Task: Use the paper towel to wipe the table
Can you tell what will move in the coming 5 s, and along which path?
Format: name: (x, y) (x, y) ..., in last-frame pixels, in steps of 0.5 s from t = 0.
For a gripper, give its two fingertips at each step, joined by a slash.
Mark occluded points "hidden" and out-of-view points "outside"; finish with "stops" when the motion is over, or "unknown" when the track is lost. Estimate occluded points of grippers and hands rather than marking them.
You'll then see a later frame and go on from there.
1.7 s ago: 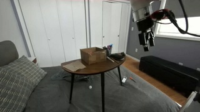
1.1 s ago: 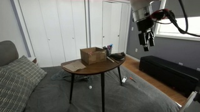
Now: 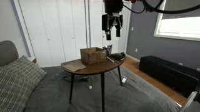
gripper: (119, 36)/(110, 40) (103, 39)/(93, 42) (103, 38)/(92, 41) (93, 46)/(81, 49) (83, 54)/(70, 56) (80, 59)/(68, 61) (80, 60)/(70, 63) (80, 60)/(70, 63) (81, 62)/(71, 66) (80, 65)/(74, 67) (77, 66)/(76, 66)

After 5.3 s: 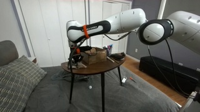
brown paper towel: (77, 65) (77, 65) (74, 64) (71, 64) (71, 66) (80, 64) (78, 62) (72, 63) (70, 65) (73, 66) (76, 66)
gripper: (78, 66)/(78, 66) (80, 65)/(80, 65) (79, 63)/(79, 63) (72, 64)/(72, 64) (73, 66)/(73, 66) (83, 65)/(83, 65) (79, 62)/(79, 62) (72, 64)/(72, 64) (73, 66)/(72, 66) (78, 68)/(78, 68) (78, 68)/(78, 68)

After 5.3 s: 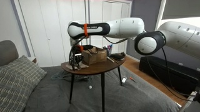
brown paper towel: (77, 66) (79, 66) (82, 66) (84, 66) (85, 68) (91, 66) (97, 65) (97, 65) (91, 67) (82, 68) (76, 68)
gripper: (79, 68)/(79, 68) (85, 67)/(85, 67) (85, 67)/(85, 67) (87, 68)/(87, 68) (87, 68)/(87, 68) (93, 67)/(93, 68) (101, 67)/(101, 67) (101, 66)/(101, 67) (95, 68)/(95, 68) (85, 70)/(85, 70) (78, 69)/(78, 69)

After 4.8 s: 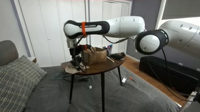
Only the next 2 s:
brown paper towel: (76, 69) (77, 66) (79, 65) stops
gripper: (80, 70)/(80, 70) (79, 67)/(79, 67) (81, 65)/(79, 65) (82, 58)/(75, 60) (82, 50)/(71, 51)

